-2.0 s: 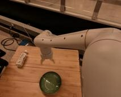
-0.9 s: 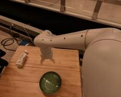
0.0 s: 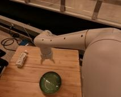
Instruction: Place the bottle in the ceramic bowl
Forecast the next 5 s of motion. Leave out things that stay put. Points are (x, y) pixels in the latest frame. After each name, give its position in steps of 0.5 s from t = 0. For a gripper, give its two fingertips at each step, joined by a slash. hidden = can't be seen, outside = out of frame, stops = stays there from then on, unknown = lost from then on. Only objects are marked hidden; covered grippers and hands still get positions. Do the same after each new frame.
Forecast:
robot's right gripper: (43, 64)/(55, 63) (38, 60)/(50, 57) (29, 56)/(40, 53) (29, 56)/(41, 53) (25, 58)/(37, 54) (17, 58)/(28, 54) (17, 58)/(27, 54) (12, 61)/(23, 57) (14, 62)/(24, 58) (16, 61)/(27, 57) (15, 63)/(25, 59)

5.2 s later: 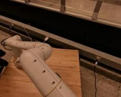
clear plastic bottle with white label: (21, 59) (21, 59) (21, 58) (24, 53) (29, 50) (37, 52) (42, 51) (43, 52) (50, 56) (53, 63) (53, 67)
robot's right gripper: (15, 64)/(25, 60) (16, 65)/(24, 62) (19, 61)/(21, 61) (22, 57)/(23, 56) (29, 53)/(29, 53) (38, 56)/(39, 55) (43, 54)/(44, 54) (43, 55)/(44, 55) (50, 60)/(51, 60) (53, 67)/(54, 67) (53, 67)/(54, 67)

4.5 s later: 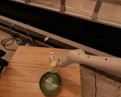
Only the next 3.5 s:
clear plastic bottle with white label: (53, 63) (53, 67) (52, 71) (51, 75) (50, 76) stops
robot's right gripper: (53, 67)/(54, 67) (53, 67)/(54, 67) (52, 75)/(53, 75) (51, 80)/(52, 80) (51, 80)/(52, 80) (51, 80)/(52, 80) (50, 80)/(52, 80) (47, 80)/(55, 81)

